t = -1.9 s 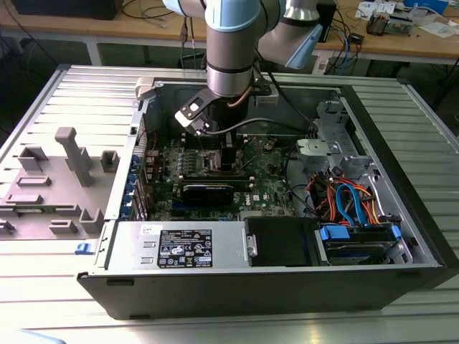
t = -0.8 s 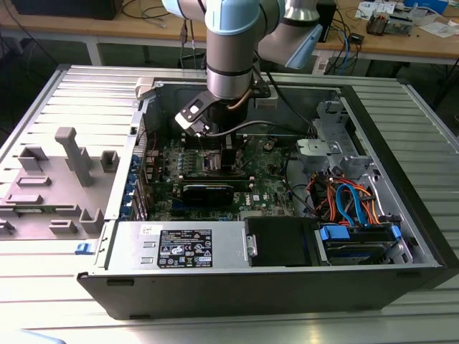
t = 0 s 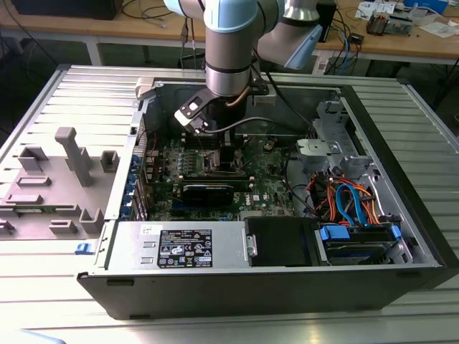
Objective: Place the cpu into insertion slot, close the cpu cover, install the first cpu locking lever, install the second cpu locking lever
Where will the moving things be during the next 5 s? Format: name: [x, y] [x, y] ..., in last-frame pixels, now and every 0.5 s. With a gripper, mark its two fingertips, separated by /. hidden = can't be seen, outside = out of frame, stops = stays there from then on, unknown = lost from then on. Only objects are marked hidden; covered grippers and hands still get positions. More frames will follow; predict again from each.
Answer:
gripper: [225, 169]/[224, 155] [223, 169]/[222, 155] [223, 170]/[222, 156] [223, 170]/[222, 156] [223, 170]/[222, 156] [223, 170]/[222, 156] [223, 171]/[222, 155] [223, 170]/[222, 155] [224, 164]/[223, 149] [223, 161]/[223, 155] [224, 158]/[224, 157]

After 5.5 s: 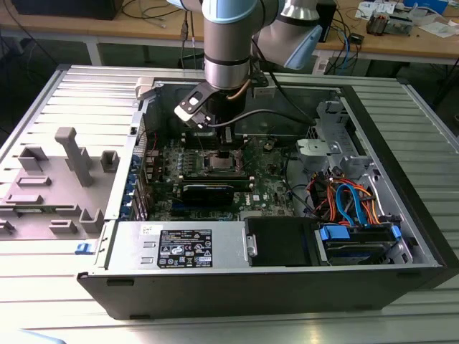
gripper: [224, 158]/[224, 157] [224, 157]/[224, 157] [224, 156]/[224, 156] [224, 154]/[224, 154] [224, 148]/[224, 148] [225, 142]/[225, 142] [225, 135]/[225, 135] [229, 135]/[229, 135] [232, 138]/[232, 138] [238, 140]/[238, 140] [249, 140]/[249, 140]

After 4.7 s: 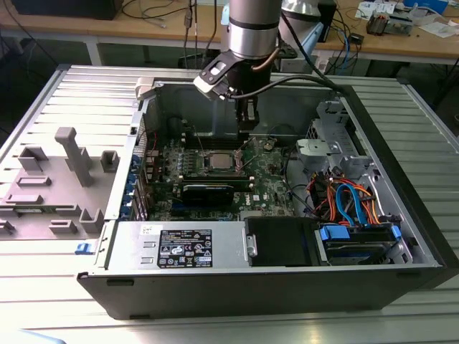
metal CPU cover: [241, 152] [241, 152] [241, 152] [241, 152] [241, 152] [241, 152] [241, 152] [240, 151] [237, 151] [231, 156] [222, 161]
metal CPU locking lever: [249, 162] [249, 162] [249, 162] [249, 162] [249, 162] [249, 162] [248, 161] [246, 160] [242, 158] [235, 161] [226, 165]
gripper: [243, 140]/[243, 140] [255, 141]/[255, 141] [266, 143]/[266, 143] [271, 145]/[271, 145] [271, 147]/[271, 147] [270, 148]/[270, 148] [268, 148]/[268, 148] [260, 148]/[260, 148] [256, 149]/[256, 148] [246, 149]/[246, 149] [236, 151]/[236, 151]

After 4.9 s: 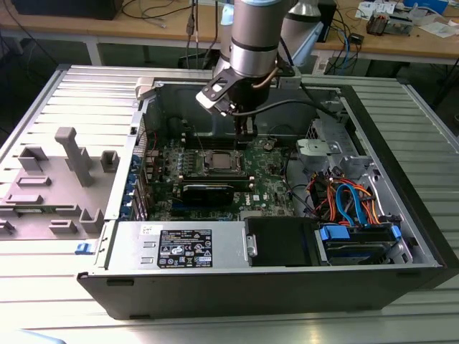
gripper: [239, 150]/[239, 150] [225, 154]/[225, 154] [218, 157]/[218, 157] [217, 160]/[217, 160] [217, 162]/[217, 162] [217, 162]/[217, 162] [219, 159]/[219, 159] [221, 155]/[221, 155] [221, 147]/[221, 147] stops

